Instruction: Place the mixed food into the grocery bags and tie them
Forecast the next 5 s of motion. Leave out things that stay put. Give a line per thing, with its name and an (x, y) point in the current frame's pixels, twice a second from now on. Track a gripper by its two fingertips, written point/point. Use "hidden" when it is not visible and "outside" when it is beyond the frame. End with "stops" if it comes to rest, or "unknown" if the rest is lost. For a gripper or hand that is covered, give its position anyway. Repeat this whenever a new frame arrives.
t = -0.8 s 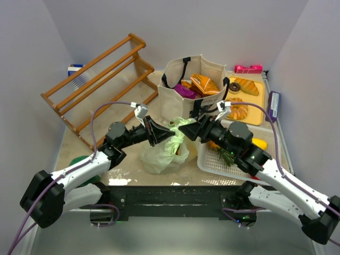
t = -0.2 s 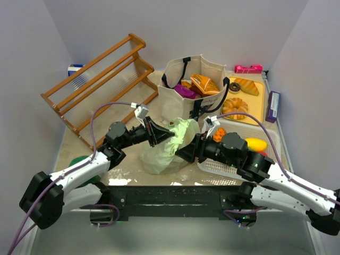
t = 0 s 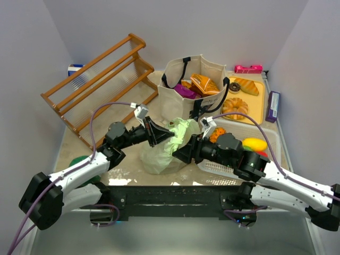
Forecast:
light green plastic bag: (169, 147) (168, 148) (168, 146) (169, 146) (169, 146) (169, 146) (169, 146) (168, 146) (166, 146) (166, 149) (159, 136)
robot's left gripper: (174, 133)/(174, 133) (173, 133)/(173, 133) (171, 131)/(171, 131) (154, 117)/(154, 117) (138, 106)/(138, 106) (137, 107)/(137, 107) (138, 106)/(138, 106) (125, 96)/(139, 97) (116, 91)/(134, 93) (118, 94)/(135, 97) (116, 94)/(133, 97)
robot's right gripper: (172, 154)/(179, 151) (167, 154)/(172, 152) (175, 150)/(176, 150) (192, 149)/(192, 149) (195, 159)/(195, 159) (196, 165)/(197, 165) (200, 166)/(200, 166) (194, 168)/(210, 160) (162, 143)/(177, 128) (160, 143)/(173, 128) (163, 134)/(163, 134)

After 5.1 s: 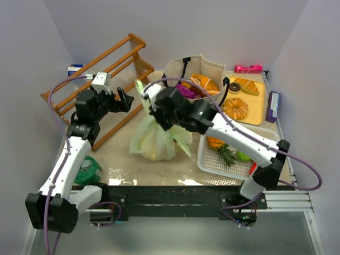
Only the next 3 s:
light green plastic bag: (158, 134) (187, 76) (192, 73) (192, 79) (193, 81) stops
robot's left gripper: (115, 95)/(133, 97) (114, 95)/(132, 97) (115, 95)/(133, 98) (115, 96)/(133, 98) (116, 96)/(134, 98) (111, 93)/(129, 94) (91, 91)/(112, 89)
robot's right gripper: (159, 120)/(159, 120) (204, 35)/(204, 35) (189, 70)/(190, 70) (181, 74)/(182, 74) (194, 82)/(195, 82) (198, 71)/(216, 70) (236, 84)/(257, 88)

